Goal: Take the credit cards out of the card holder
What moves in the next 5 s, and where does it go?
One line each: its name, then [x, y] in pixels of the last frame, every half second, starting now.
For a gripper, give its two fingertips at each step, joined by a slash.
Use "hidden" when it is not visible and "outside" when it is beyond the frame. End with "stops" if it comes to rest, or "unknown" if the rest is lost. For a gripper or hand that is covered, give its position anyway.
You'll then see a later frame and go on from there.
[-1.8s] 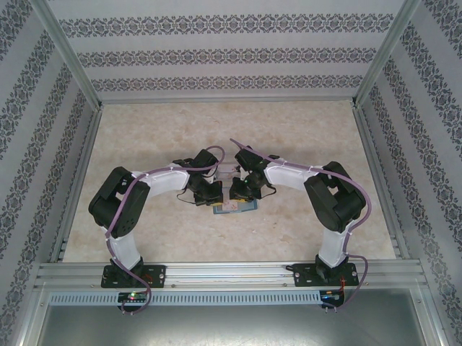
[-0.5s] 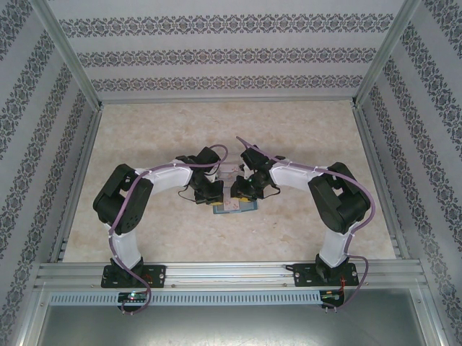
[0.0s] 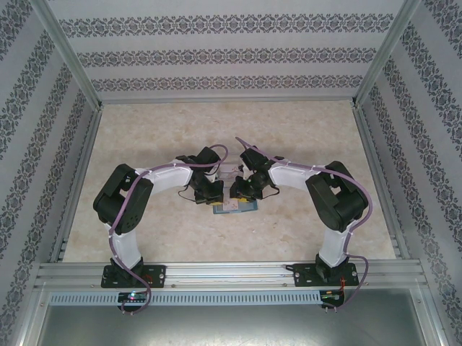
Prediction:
pink patterned card: [230, 199] [230, 199] [233, 198] [239, 198] [241, 197] [241, 197] [240, 196] [240, 196] [242, 194] [242, 189] [235, 178]
robot's left gripper: [223, 203]/[223, 203] [222, 203]/[223, 203] [222, 203]/[223, 203] [222, 203]/[223, 203] [222, 203]/[223, 203] [223, 203]/[223, 203] [223, 203]/[223, 203] [222, 202]/[222, 202] [220, 197]/[220, 197] [213, 196]/[213, 196] [208, 198]/[208, 198]
robot's right gripper: [232, 198]/[237, 200] [233, 199]/[237, 200] [238, 198]/[240, 198] [244, 197]/[245, 197] [246, 195]/[247, 195] [241, 196]/[244, 196] [238, 196]/[241, 197] [239, 196]/[241, 196] [242, 195]/[243, 195] [241, 187]/[241, 186] [236, 174]/[236, 174]

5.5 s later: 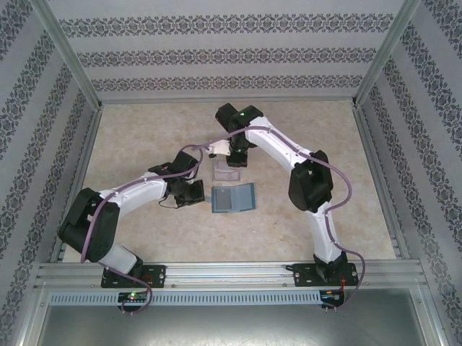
robot's left gripper: [204, 199]/[204, 199] [201, 199]/[201, 199] [199, 201]/[199, 201] [199, 201]/[199, 201] [201, 200]/[201, 200] [206, 197]/[206, 197] [209, 191]/[210, 191] [215, 184]/[215, 184] [214, 196]/[214, 196] [214, 199]/[214, 199] [214, 199]/[214, 199]
robot's right gripper: [233, 165]/[233, 165] [230, 163]/[230, 163] [230, 167]/[230, 167] [230, 168]/[230, 165] [230, 164]/[231, 162] [232, 167]/[234, 166] [231, 180]/[231, 180] [229, 185]/[229, 185] [228, 186]/[228, 186] [220, 194]/[220, 194] [217, 199]/[220, 200]

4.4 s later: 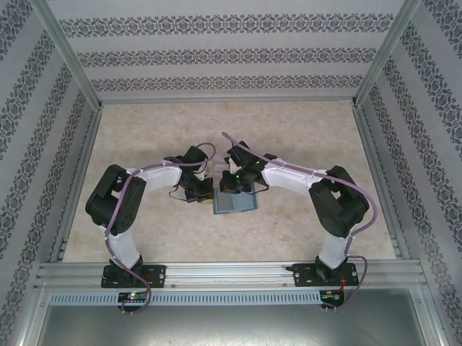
robot's right gripper: [222, 191]/[222, 191] [217, 199]/[219, 199] [218, 198]/[223, 199] [221, 198]/[229, 198] [221, 199]/[226, 199] [219, 200]/[226, 200] [224, 200]/[234, 199] [224, 201]/[239, 199] [222, 199]/[232, 198] [216, 199]/[223, 199] [218, 200]/[230, 200]

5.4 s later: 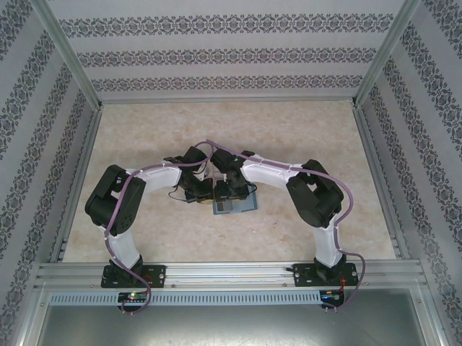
robot's left gripper: [214, 200]/[214, 200] [214, 200]/[214, 200] [214, 200]/[214, 200] [214, 200]/[214, 200] [214, 200]/[214, 200] [214, 200]/[214, 200] [214, 200]/[214, 200] [214, 195]/[214, 195] [219, 198]/[219, 198] [224, 197]/[224, 197] [235, 195]/[235, 195]
robot's right gripper: [221, 201]/[233, 200] [221, 202]/[234, 200] [226, 202]/[232, 201] [229, 201]/[236, 200] [240, 198]/[243, 197] [247, 199]/[248, 199] [248, 199]/[259, 197] [239, 188]/[262, 186] [231, 187]/[235, 187] [228, 188]/[232, 189] [250, 179]/[254, 180]

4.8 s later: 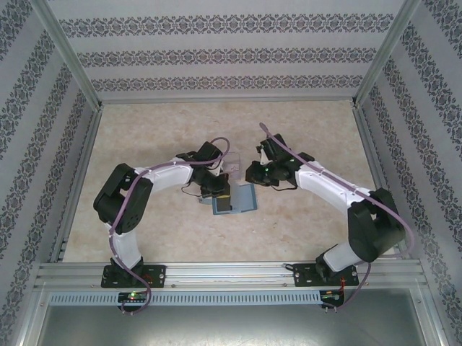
robot's left gripper: [231, 195]/[231, 195] [237, 198]/[237, 198] [238, 198]/[239, 197] [235, 192]/[236, 192] [226, 198]/[226, 198] [223, 200]/[223, 200] stops
robot's right gripper: [246, 179]/[250, 180] [249, 184]/[253, 185] [243, 191]/[244, 191] [241, 197]/[242, 197] [229, 196]/[232, 197] [226, 194]/[230, 195] [225, 196]/[231, 198] [227, 196]/[235, 197] [228, 195]/[236, 197] stops

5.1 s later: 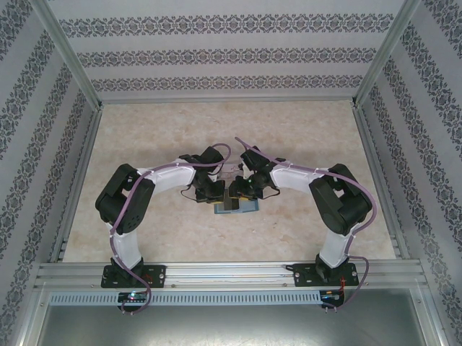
black card: [231, 199] [234, 198] [237, 198] [240, 197] [238, 197] [237, 197] [239, 197] [238, 189] [238, 181] [235, 164] [230, 153]
robot's left gripper: [222, 202]/[222, 202] [222, 202]/[222, 202] [222, 202]/[222, 202] [222, 202]/[222, 202] [222, 202]/[222, 202] [222, 202]/[222, 202] [222, 202]/[222, 202] [218, 201]/[219, 201] [211, 204]/[211, 204] [207, 208]/[207, 207] [207, 207]/[207, 207]
robot's right gripper: [231, 197]/[238, 198] [234, 198]/[236, 198] [237, 196]/[237, 196] [245, 194]/[245, 194] [238, 194]/[240, 194] [238, 195]/[239, 195] [242, 195]/[242, 195] [242, 189]/[242, 189] [240, 180]/[240, 180] [237, 162]/[237, 162] [232, 149]/[232, 149]

